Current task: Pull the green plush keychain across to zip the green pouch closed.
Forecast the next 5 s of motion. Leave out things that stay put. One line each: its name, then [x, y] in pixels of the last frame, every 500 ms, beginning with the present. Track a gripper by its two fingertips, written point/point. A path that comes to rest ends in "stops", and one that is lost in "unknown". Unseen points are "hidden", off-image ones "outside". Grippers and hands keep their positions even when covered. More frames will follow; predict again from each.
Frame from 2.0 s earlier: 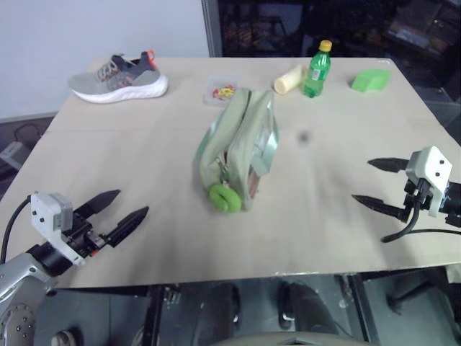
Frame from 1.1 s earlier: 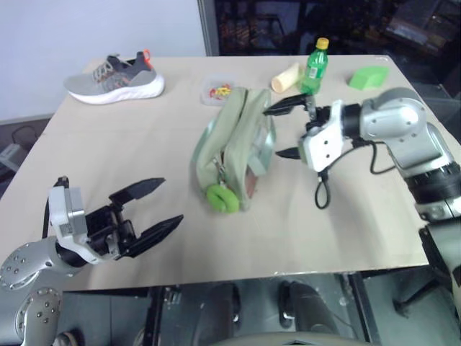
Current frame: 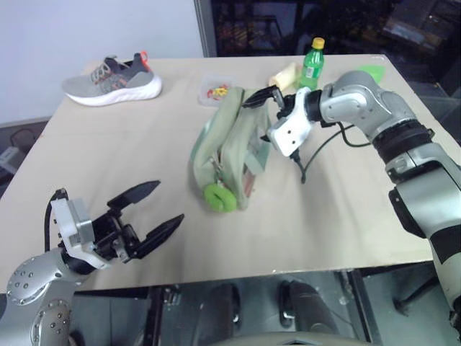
green plush keychain: [220, 197] [218, 197] [220, 197] [222, 197] [222, 197] [222, 197] [222, 197] [222, 198] [222, 198] [220, 198] [219, 180]
left gripper: [160, 181]/[184, 214] [159, 181]/[183, 213] [160, 179]/[185, 211] [162, 178]/[186, 209] [162, 176]/[188, 206] [164, 177]/[189, 207] [163, 179]/[189, 208] [167, 176]/[193, 206] [170, 174]/[194, 204] [168, 177]/[193, 206] [171, 178]/[196, 207]
right gripper: [242, 105]/[260, 138] [238, 102]/[255, 138] [238, 106]/[248, 128] [238, 109]/[241, 118] [241, 104]/[247, 125] [248, 107]/[256, 128] [238, 114]/[249, 132] [244, 106]/[251, 123] [246, 116]/[249, 121] [245, 118]/[249, 123] [256, 112]/[260, 117]

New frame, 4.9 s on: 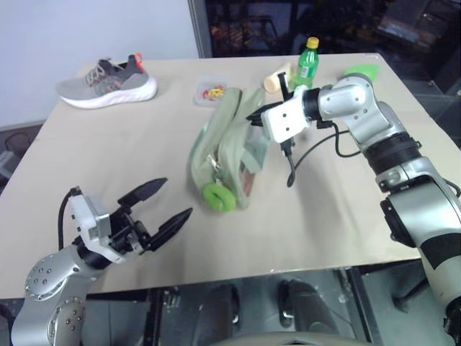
green zippered pouch: [228, 146] [278, 115] [277, 136] [269, 139] [261, 143] [257, 145] stops
green plush keychain: [218, 197] [220, 114] [215, 136] [207, 138] [200, 140] [198, 140] [200, 139] [202, 137] [202, 133] [196, 119] [188, 91]
left gripper: [167, 179]/[192, 208] [184, 174]/[209, 202] [192, 172]/[213, 198] [179, 167]/[202, 191] [166, 162]/[191, 184] [163, 155]/[185, 172] [181, 146]/[193, 158] [194, 141]/[197, 143] [194, 140]/[199, 148] [186, 119]/[194, 132] [177, 84]/[181, 91]
right gripper: [246, 118]/[251, 123] [294, 89]/[295, 94] [274, 127]/[276, 132] [265, 129]/[266, 135] [256, 132]/[255, 137] [252, 135]/[250, 140] [250, 134]/[249, 140] [249, 133]/[248, 139] [251, 137]/[250, 143] stops

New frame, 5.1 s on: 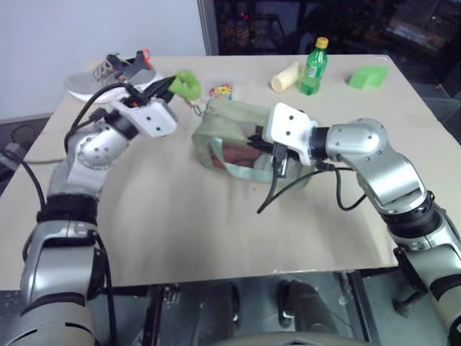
green zippered pouch: [255, 143] [254, 141] [251, 142] [256, 143] [255, 143] [256, 142] [257, 142] [257, 142] [256, 141] [253, 138] [243, 126]
green plush keychain: [186, 86] [230, 111] [228, 107] [232, 102] [231, 101] [232, 99] [232, 97] [232, 96] [229, 95] [232, 82] [272, 72]
left gripper: [176, 76]/[178, 83] [219, 79]/[224, 107] [163, 113]/[180, 127] [185, 134]/[200, 146] [193, 130]/[207, 142] [195, 130]/[205, 138] [197, 130]/[203, 135] [197, 132]/[202, 134] [196, 132]/[201, 134] [192, 134]/[198, 136] [185, 134]/[190, 136]
right gripper: [248, 138]/[246, 143] [243, 135]/[241, 141] [245, 126]/[243, 140] [265, 118]/[256, 153] [281, 120]/[262, 167] [273, 113]/[252, 160] [265, 105]/[242, 153] [241, 94]/[227, 119] [228, 92]/[223, 99] [228, 76]/[226, 80] [271, 65]/[269, 70]

